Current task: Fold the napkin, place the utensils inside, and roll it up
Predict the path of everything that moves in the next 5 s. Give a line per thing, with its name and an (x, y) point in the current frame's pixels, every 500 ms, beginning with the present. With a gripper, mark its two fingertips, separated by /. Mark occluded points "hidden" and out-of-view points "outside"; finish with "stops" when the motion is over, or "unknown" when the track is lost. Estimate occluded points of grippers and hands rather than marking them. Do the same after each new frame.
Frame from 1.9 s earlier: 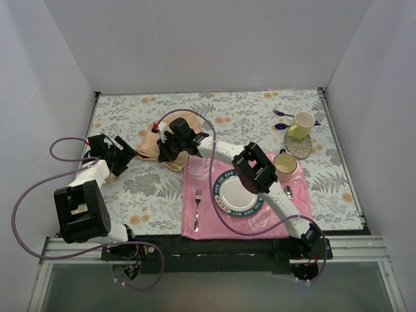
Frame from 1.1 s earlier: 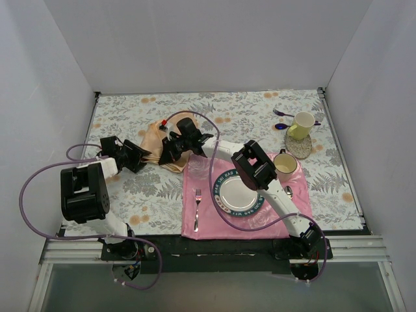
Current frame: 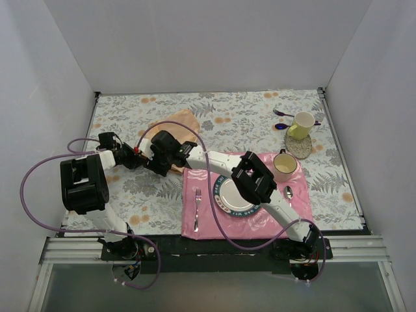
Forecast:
robot's left gripper: (147, 160)/(148, 159) (147, 160)/(148, 159) (145, 161)/(146, 159) (140, 161)/(145, 154) (143, 163)/(151, 154) (153, 168)/(158, 162) (158, 159)/(160, 155) (160, 157)/(162, 154) (160, 154)/(161, 151) stops
robot's right gripper: (156, 172)/(160, 161) (159, 169)/(161, 160) (159, 165)/(159, 165) (157, 167)/(157, 167) (162, 162)/(162, 162) (164, 161)/(164, 161) (164, 161)/(164, 161) (165, 161)/(165, 161) (165, 158)/(170, 155) (167, 164)/(175, 151) (170, 171)/(176, 156)

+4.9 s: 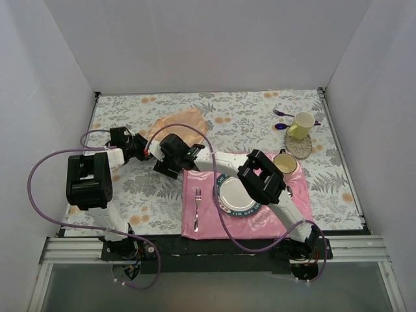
peach cloth napkin: (177, 136) (177, 135) (178, 133) (180, 132) (181, 132) stops
robot's left gripper: (160, 151)/(162, 149) (160, 151)/(162, 149) (160, 149)/(161, 146) (159, 148)/(162, 144) (156, 147)/(159, 143) (149, 142)/(150, 141) (153, 150)/(154, 149) (153, 142)/(153, 141) (154, 141)/(155, 140) (155, 139)/(158, 135) (164, 136)/(165, 135)
robot's right gripper: (169, 172)/(175, 157) (175, 164)/(177, 158) (174, 156)/(174, 156) (179, 153)/(179, 153) stops

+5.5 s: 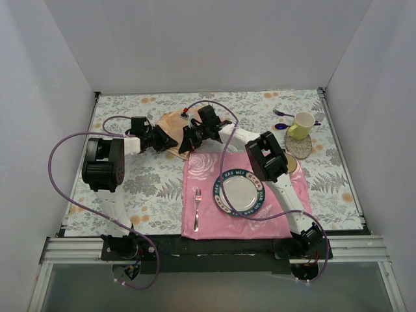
peach cloth napkin: (185, 131) (184, 131) (183, 131) (183, 130) (183, 130) (182, 131) (181, 132) (179, 134) (177, 136) stops
robot's left gripper: (176, 144)/(177, 142) (175, 143)/(176, 141) (174, 142)/(175, 141) (174, 142)/(175, 141) (173, 143)/(174, 141) (172, 143)/(173, 142) (159, 143)/(165, 137) (155, 164)/(161, 152) (165, 160)/(167, 148) (169, 159)/(169, 153) (168, 158)/(169, 156)
robot's right gripper: (180, 151)/(180, 151) (180, 148)/(184, 145) (174, 151)/(181, 138) (175, 154)/(179, 145) (177, 157)/(180, 147) (176, 152)/(178, 148) (173, 153)/(173, 153) (174, 156)/(174, 156) (173, 157)/(173, 157) (173, 158)/(173, 158) (171, 160)/(174, 157)

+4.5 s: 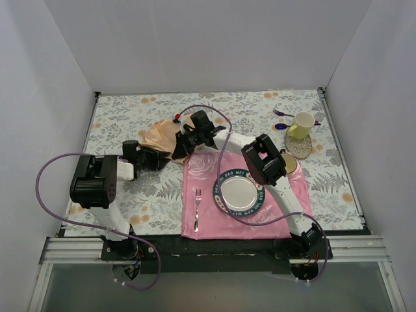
robot's left gripper: (169, 159)/(170, 153) (168, 158)/(169, 156) (167, 159)/(168, 157) (167, 160)/(168, 157) (166, 160)/(167, 158) (166, 160)/(167, 157) (155, 157)/(160, 145) (141, 158)/(150, 146) (144, 160)/(155, 149) (149, 151)/(155, 146) (150, 152)/(152, 151)
robot's right gripper: (173, 158)/(173, 158) (171, 160)/(173, 157) (176, 168)/(184, 155) (171, 167)/(176, 152) (170, 159)/(172, 155) (170, 159)/(170, 159) (172, 159)/(172, 159) (177, 159)/(177, 159) (177, 159)/(177, 159) (177, 159)/(177, 159) (175, 162)/(175, 162)

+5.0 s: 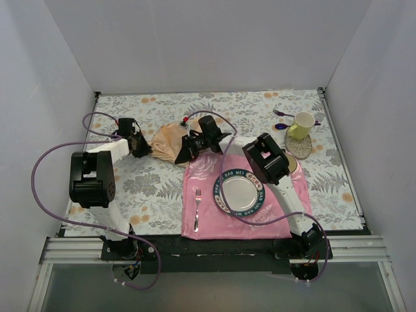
peach cloth napkin: (177, 142) (176, 145) (177, 146) (176, 147) (174, 146) (174, 146) (174, 146) (169, 147) stops
robot's left gripper: (149, 153)/(152, 151) (140, 164)/(152, 152) (158, 168)/(164, 153) (161, 160)/(162, 159) (160, 161)/(161, 159) (160, 162)/(161, 161) (160, 163)/(161, 161) (152, 163)/(153, 161) (142, 164)/(147, 153) (140, 158)/(146, 149) (143, 162)/(150, 151)
robot's right gripper: (175, 163)/(175, 163) (172, 167)/(172, 167) (172, 166)/(172, 166) (173, 166)/(173, 166) (166, 165)/(171, 160) (161, 167)/(167, 154) (161, 166)/(164, 159) (155, 163)/(155, 163) (155, 162)/(155, 162) (165, 160)/(165, 160) (161, 158)/(161, 158)

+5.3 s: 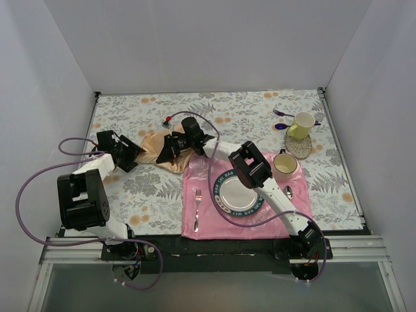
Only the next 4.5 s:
peach cloth napkin: (168, 150) (167, 151) (166, 155) (164, 160) (163, 160) (163, 160) (161, 159) (160, 158) (160, 156) (163, 154)
robot's left gripper: (137, 163)/(145, 151) (139, 164)/(145, 155) (138, 162)/(139, 160) (136, 163)/(143, 154) (135, 149)/(139, 144) (158, 145)/(159, 144) (155, 148)/(156, 147) (146, 147)/(148, 144) (132, 138)/(137, 133) (151, 163)/(152, 161)
robot's right gripper: (157, 162)/(157, 162) (157, 165)/(157, 165) (154, 167)/(154, 167) (158, 173)/(158, 173) (158, 171)/(158, 171) (156, 173)/(156, 173) (153, 172)/(153, 172) (154, 175)/(154, 175) (155, 173)/(155, 173) (158, 170)/(158, 170)

